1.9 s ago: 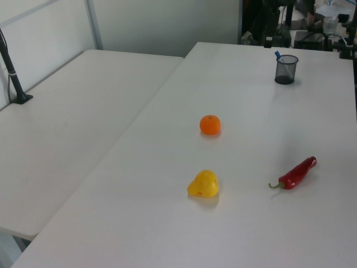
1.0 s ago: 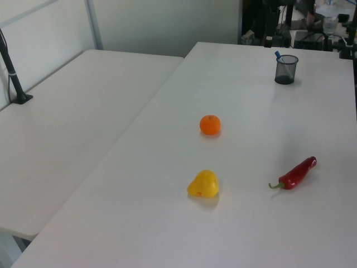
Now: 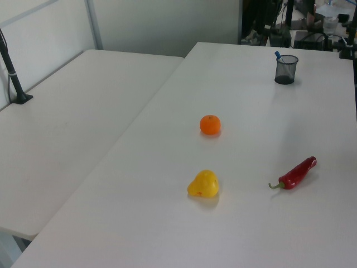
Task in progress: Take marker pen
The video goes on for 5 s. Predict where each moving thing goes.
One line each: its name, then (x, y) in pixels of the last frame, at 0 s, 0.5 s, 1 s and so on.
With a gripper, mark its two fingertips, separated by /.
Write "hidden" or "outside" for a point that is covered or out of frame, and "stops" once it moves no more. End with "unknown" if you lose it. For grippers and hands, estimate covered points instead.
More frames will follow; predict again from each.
white marker pen with blue cap: (284, 65) (284, 65) (284, 65) (284, 65) (284, 65) (284, 65) (284, 65) (284, 65) (285, 64) (285, 45) (280, 30)
gripper: (270, 26)/(265, 35) (278, 12)/(268, 20) (283, 14)/(272, 22) (281, 30)/(272, 38) (281, 40)/(275, 48) (278, 48)/(273, 56) (278, 52)/(274, 56) (278, 52)/(276, 56) (277, 51)/(276, 54) (278, 30)/(276, 32) (276, 9)/(274, 11)

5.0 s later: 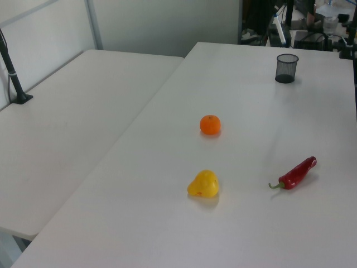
white marker pen with blue cap: (279, 29) (270, 55) (261, 82) (253, 106) (249, 118) (249, 122) stops
gripper: (275, 10)/(273, 12) (263, 29)/(262, 31) (249, 70)/(248, 71) (240, 94)/(238, 96) (233, 107)/(231, 110) (232, 113)/(231, 116) (234, 110)/(230, 117) (233, 101)/(228, 113) (254, 62)/(244, 71) (289, 23)/(276, 28) (281, 25)/(272, 31)

